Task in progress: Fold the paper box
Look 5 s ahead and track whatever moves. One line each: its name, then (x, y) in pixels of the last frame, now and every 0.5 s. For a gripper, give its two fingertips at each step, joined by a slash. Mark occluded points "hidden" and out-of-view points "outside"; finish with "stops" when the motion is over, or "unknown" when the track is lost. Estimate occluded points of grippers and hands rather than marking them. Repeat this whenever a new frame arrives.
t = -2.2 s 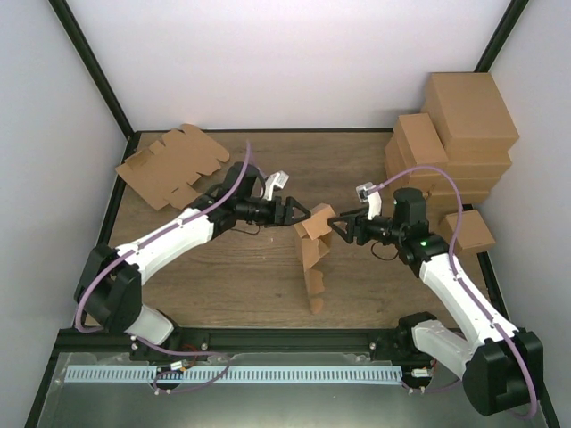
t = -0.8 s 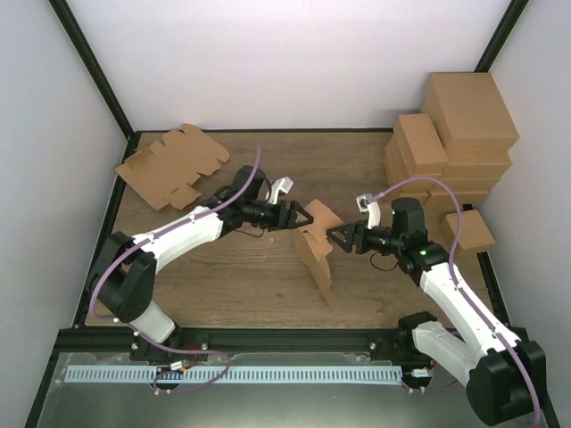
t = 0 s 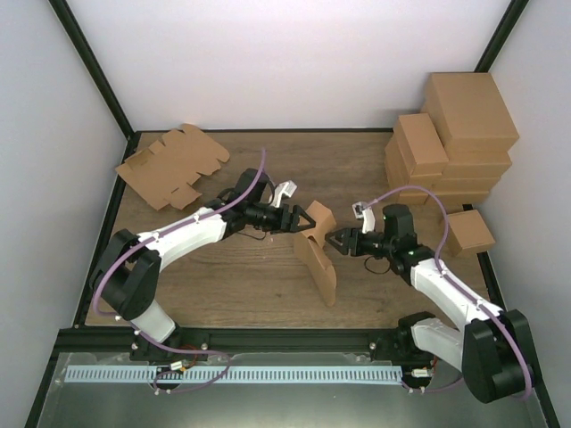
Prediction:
brown cardboard box with lid: (317, 247) (320, 252) (320, 252) (321, 253) (323, 254) (328, 253) (330, 243) (321, 231) (323, 233) (302, 243) (297, 253)
robot's left gripper: (299, 226)/(315, 225) (302, 229)/(317, 228) (302, 229)/(317, 229) (302, 230)/(317, 230) (303, 232)/(318, 232) (306, 235)/(318, 235) (300, 223)/(315, 227) (273, 207)/(295, 211) (228, 234)/(243, 218) (237, 232)/(253, 221) (256, 243)/(270, 237)
robot's right gripper: (325, 237)/(335, 236) (317, 239)/(327, 239) (324, 233)/(334, 232) (327, 223)/(338, 230) (320, 223)/(325, 232) (321, 229)/(321, 231) (326, 224)/(326, 225) (298, 216)/(298, 216) (285, 260)/(286, 259) (285, 292)/(285, 291) (286, 297)/(286, 296)

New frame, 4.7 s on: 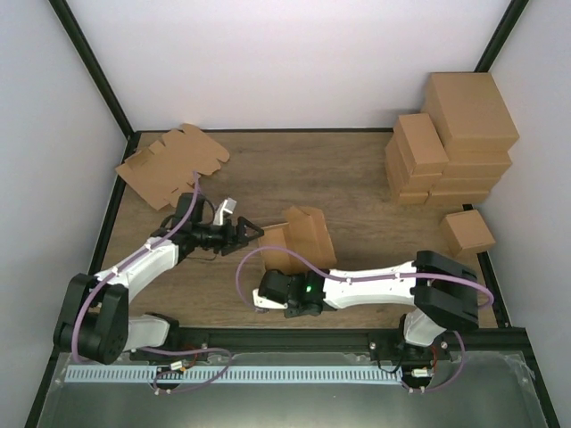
brown cardboard box with lid: (299, 246) (295, 257) (296, 261) (296, 259) (292, 258) (288, 259) stops
robot's left gripper: (248, 242)/(263, 232) (257, 243)/(270, 238) (257, 245)/(270, 241) (256, 246)/(270, 242) (251, 242)/(269, 237) (240, 243)/(261, 235) (256, 271)/(271, 263) (266, 286)/(267, 286) (274, 300)/(274, 300) (280, 298)/(280, 298) (281, 298)/(281, 298)
robot's right gripper: (286, 293)/(285, 292) (287, 301)/(286, 297) (288, 304)/(286, 297) (285, 302)/(285, 299) (285, 312)/(281, 282) (260, 258)/(280, 219) (329, 214)/(346, 214) (322, 263)/(322, 263) (319, 278)/(319, 278) (315, 284)/(316, 284) (315, 286)/(315, 286)

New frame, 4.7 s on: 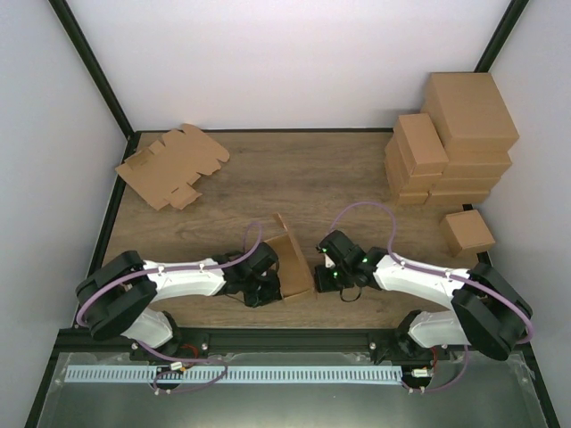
brown cardboard box with lid: (288, 262) (289, 262) (289, 261) (291, 263) (291, 263) (293, 261) (294, 260) (294, 260) (291, 251) (286, 226) (282, 221)
robot's left gripper: (280, 298)/(281, 298) (281, 298)/(282, 298) (282, 298)/(282, 298) (282, 298)/(283, 298) (281, 296)/(282, 296) (256, 269)/(262, 266) (251, 233)/(264, 230) (262, 233)/(273, 230) (247, 227)/(258, 222) (241, 210)/(254, 207) (240, 191)/(254, 193)
robot's right gripper: (315, 284)/(315, 284) (315, 286)/(316, 286) (315, 287)/(315, 287) (315, 288)/(315, 288) (316, 282)/(317, 282) (317, 260)/(326, 260) (318, 282)/(336, 281) (315, 312)/(332, 309) (304, 291)/(325, 287) (313, 243)/(332, 243) (317, 224)/(326, 224)

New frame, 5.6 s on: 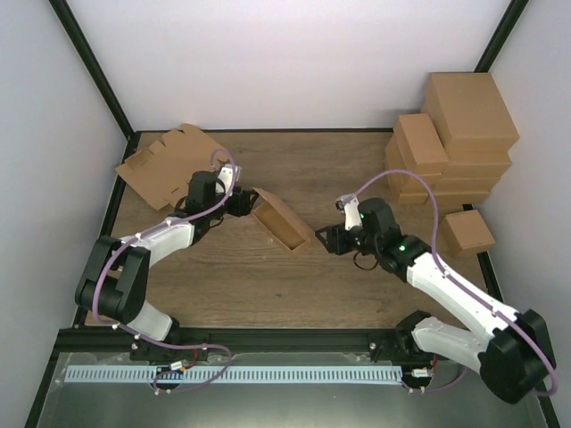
robot's left gripper: (241, 188)/(258, 193) (244, 183)/(261, 187) (245, 182)/(262, 186) (246, 183)/(263, 186) (240, 191)/(258, 196) (244, 179)/(261, 186) (260, 181)/(269, 186) (259, 181)/(271, 188) (253, 182)/(265, 190) (261, 186)/(267, 191) (268, 190)/(270, 191)
robot's right gripper: (316, 233)/(331, 229) (306, 245)/(323, 237) (308, 237)/(322, 231) (315, 232)/(315, 232) (323, 225)/(323, 225) (319, 232)/(319, 232) stops

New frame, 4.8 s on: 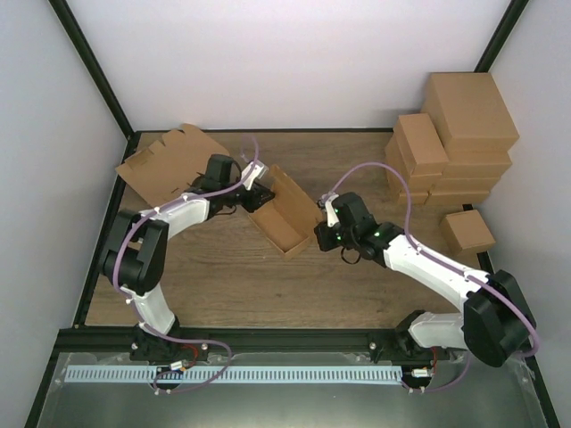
brown cardboard box with lid: (285, 211) (286, 210) (290, 212) (293, 214) (292, 217) (289, 218) (289, 224) stops
robot's left gripper: (270, 192)/(273, 194) (265, 190)/(265, 190) (270, 200)/(270, 200) (269, 203)/(270, 203) (267, 206)/(271, 207) (252, 202)/(268, 206) (253, 192)/(268, 202) (280, 211)/(290, 225) (285, 218)/(289, 223) (288, 224)/(291, 229) (287, 229)/(294, 238)
robot's right gripper: (315, 230)/(316, 230) (316, 223)/(318, 222) (318, 220)/(321, 221) (319, 218)/(321, 218) (318, 219)/(320, 219) (318, 220)/(319, 220) (317, 221)/(318, 221) (316, 221)/(317, 221) (314, 223)/(317, 222) (317, 231)/(326, 229) (327, 232)/(339, 231)

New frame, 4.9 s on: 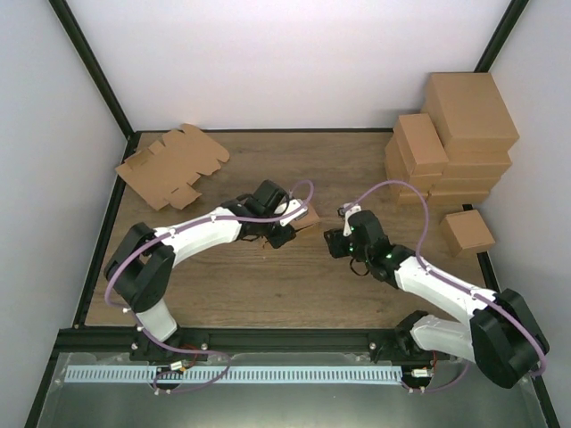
brown cardboard box with lid: (290, 226) (292, 227) (294, 227) (290, 229) (282, 234) (276, 238) (278, 235) (295, 219) (306, 209) (302, 210) (298, 211)
robot's left gripper: (287, 228)/(294, 236) (290, 233)/(299, 244) (274, 212)/(298, 232) (229, 229)/(255, 224) (225, 223)/(250, 215) (224, 227)/(248, 220) (225, 235)/(249, 229) (225, 213)/(250, 208) (238, 210)/(259, 203) (263, 223)/(277, 218) (276, 221)/(280, 220)
robot's right gripper: (325, 234)/(337, 232) (326, 202)/(340, 202) (313, 206)/(327, 205) (306, 209)/(321, 210) (295, 249)/(306, 249) (295, 223)/(309, 222) (293, 221)/(302, 222) (302, 218)/(307, 219) (311, 218)/(316, 220) (312, 215)/(318, 217) (310, 209)/(315, 210)

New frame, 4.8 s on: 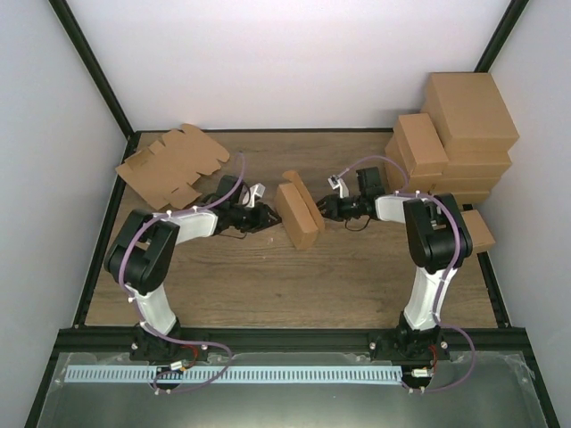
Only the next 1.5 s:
robot's left gripper: (275, 222)/(281, 219) (280, 224)/(283, 222) (291, 229)/(295, 228) (284, 223)/(290, 222)
robot's right gripper: (310, 210)/(315, 212) (311, 203)/(319, 204) (297, 220)/(318, 215) (308, 221)/(335, 215)

